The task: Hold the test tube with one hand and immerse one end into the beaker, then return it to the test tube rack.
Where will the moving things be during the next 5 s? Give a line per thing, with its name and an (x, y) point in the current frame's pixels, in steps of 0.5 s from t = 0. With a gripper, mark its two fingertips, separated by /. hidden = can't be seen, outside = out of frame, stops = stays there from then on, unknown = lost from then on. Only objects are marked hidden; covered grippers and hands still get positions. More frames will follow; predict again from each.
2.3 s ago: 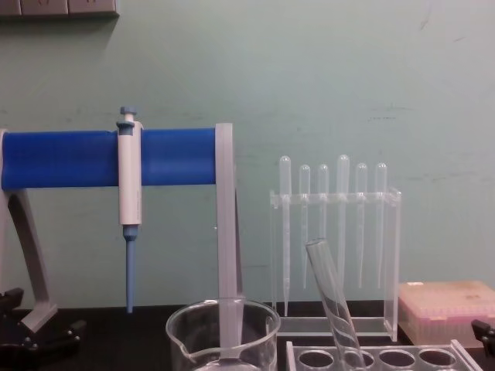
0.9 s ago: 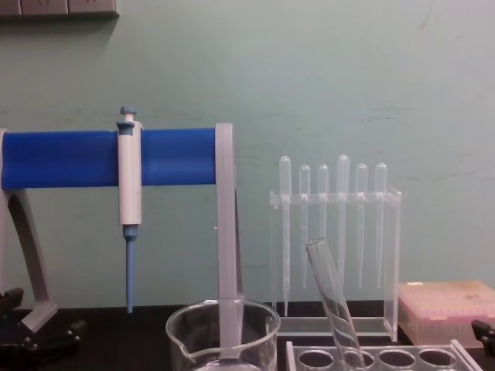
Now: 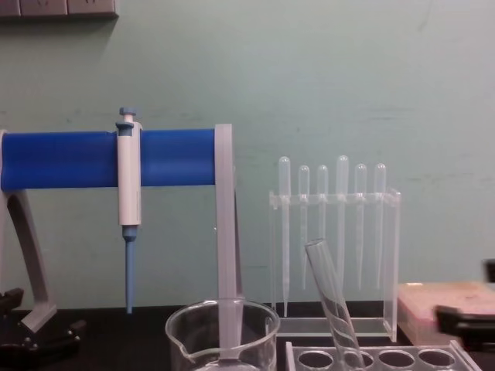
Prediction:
glass test tube: (346, 336) (346, 336) (345, 336) (345, 327) (353, 282) (368, 229) stops
robot's right gripper: (440, 321)/(487, 272) (326, 334)/(370, 283) (294, 327)/(331, 288) (312, 310)/(329, 293) (328, 229)/(340, 222) (345, 183)/(358, 178) stops

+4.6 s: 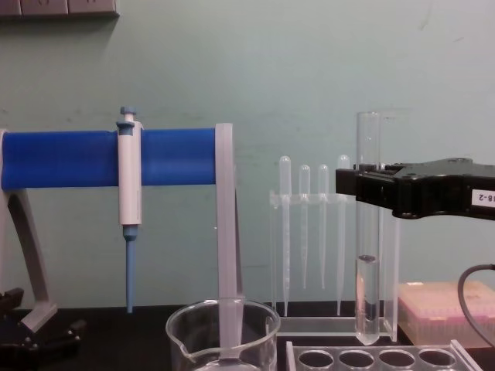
glass test tube: (368, 229) (368, 229) (368, 229) (368, 229) (368, 229) (345, 208) (312, 203) (240, 258) (226, 312) (227, 322) (227, 322)
robot's right gripper: (345, 183)/(358, 178) (345, 183)/(358, 178) (345, 183)/(358, 178) (345, 183)/(358, 178) (345, 183)/(358, 178) (345, 183)/(358, 178) (275, 131)/(289, 128) (204, 204)/(218, 199) (203, 286)/(217, 278) stops

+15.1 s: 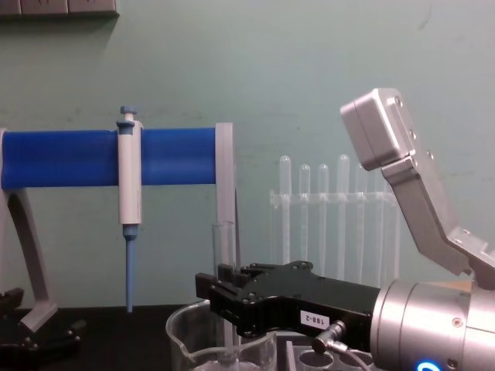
glass test tube: (227, 322) (227, 313) (254, 289) (300, 254) (345, 219) (356, 238) (358, 271) (352, 301) (348, 332) (345, 336) (344, 337)
robot's right gripper: (204, 285)/(218, 277) (204, 285)/(218, 277) (200, 203)/(215, 197) (257, 95)/(271, 92) (326, 156)/(339, 151) (338, 204)/(351, 198) (334, 229)/(347, 223) (327, 265)/(339, 258) (319, 301)/(330, 292) (326, 325)/(357, 297) (433, 298)/(488, 267)

